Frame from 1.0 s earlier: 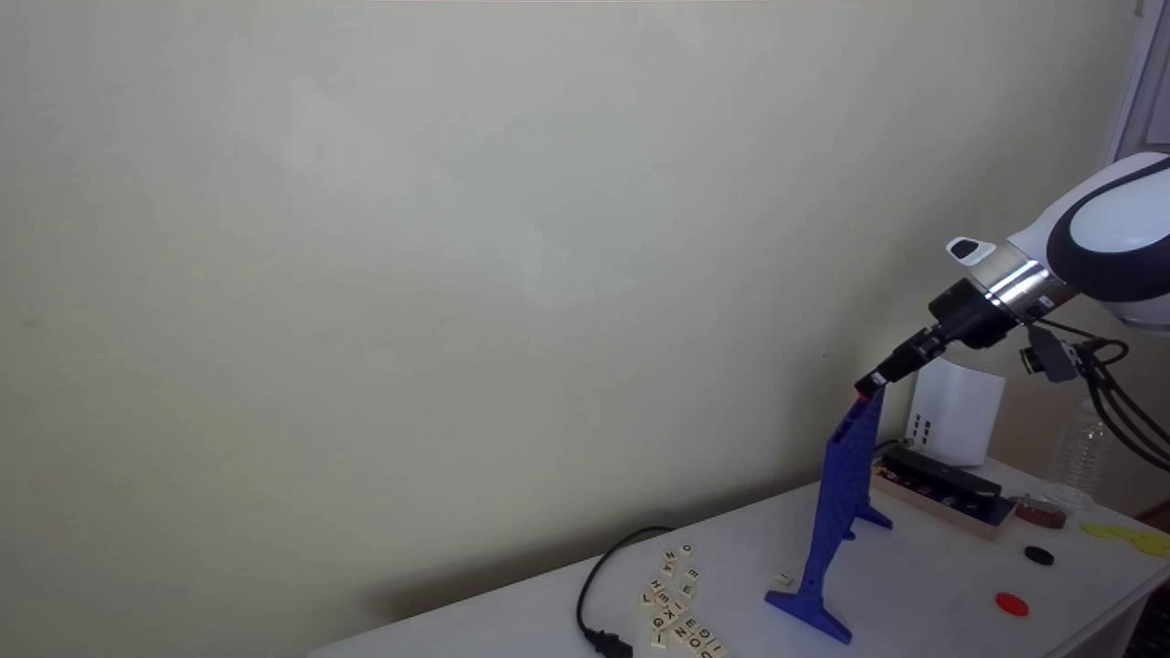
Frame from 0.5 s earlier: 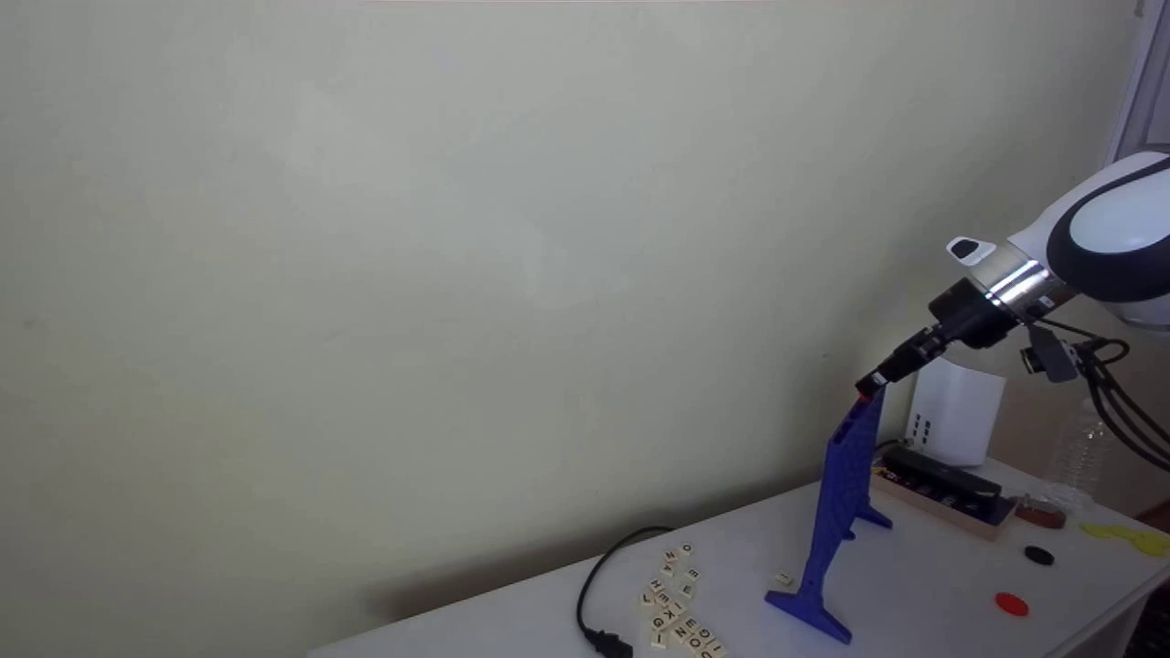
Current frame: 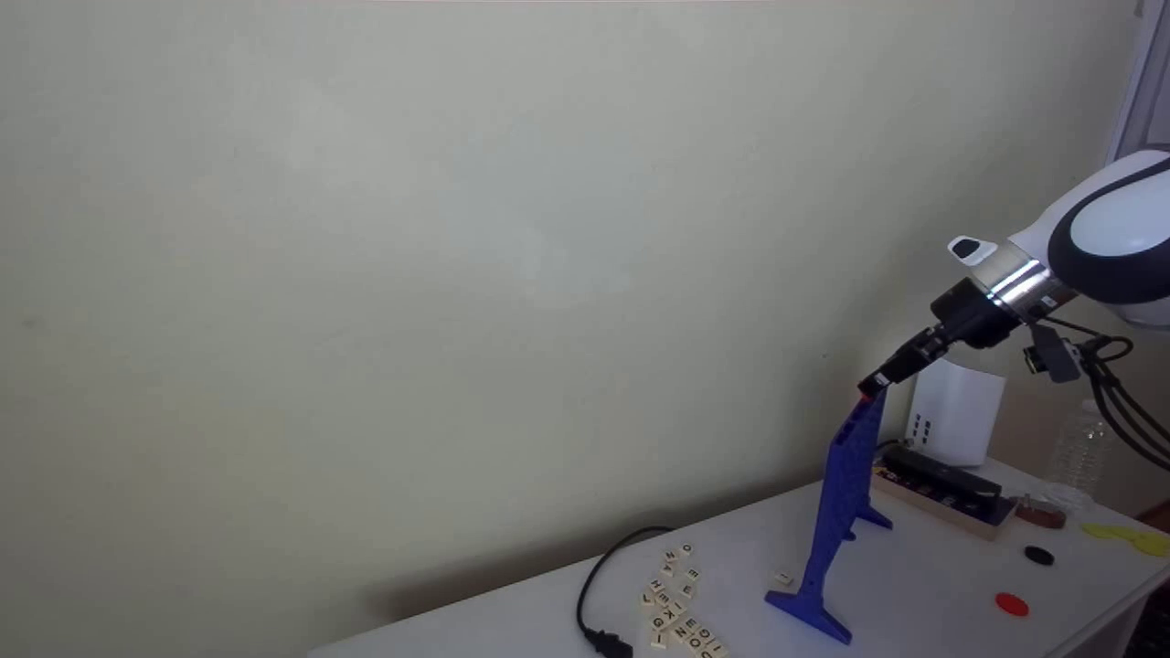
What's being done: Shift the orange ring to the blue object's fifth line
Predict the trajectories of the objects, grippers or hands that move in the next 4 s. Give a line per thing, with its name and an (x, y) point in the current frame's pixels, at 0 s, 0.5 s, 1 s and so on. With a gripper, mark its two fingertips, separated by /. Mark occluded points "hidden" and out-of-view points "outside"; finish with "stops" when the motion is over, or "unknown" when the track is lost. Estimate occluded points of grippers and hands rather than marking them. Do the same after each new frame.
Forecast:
gripper: (868, 387)/(863, 392) (865, 386)/(860, 392) (864, 386)/(859, 392) (873, 390)/(864, 401) (880, 388)/(868, 405) (878, 358)/(863, 373) (909, 337)/(890, 347) (972, 345)/(951, 351) (1041, 376)/(1023, 382)

